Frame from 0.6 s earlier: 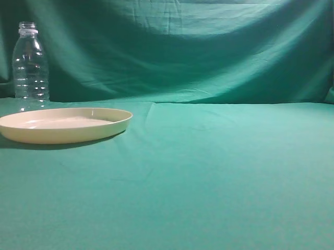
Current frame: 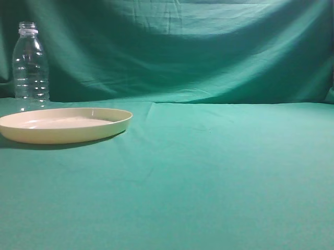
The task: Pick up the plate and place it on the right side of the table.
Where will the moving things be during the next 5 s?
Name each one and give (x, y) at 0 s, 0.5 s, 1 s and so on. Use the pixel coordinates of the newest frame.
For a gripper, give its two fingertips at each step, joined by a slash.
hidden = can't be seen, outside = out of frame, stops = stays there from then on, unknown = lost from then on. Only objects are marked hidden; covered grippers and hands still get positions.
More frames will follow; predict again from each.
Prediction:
cream round plate: (65, 125) (65, 125) (65, 125) (65, 125) (65, 125) (65, 125) (65, 125) (65, 125) (61, 126) (118, 107) (216, 74)
black robot gripper: outside outside outside outside outside (134, 42)/(149, 44) (105, 79)/(138, 81) (94, 115)/(136, 116) (108, 122)/(127, 122) (168, 96)/(171, 96) (255, 56)/(258, 55)

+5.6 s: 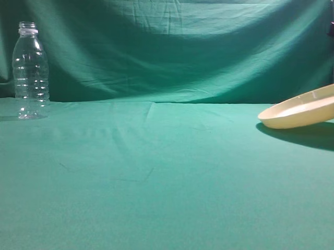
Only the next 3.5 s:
cream round plate: (320, 105) (316, 121) (316, 124) stops

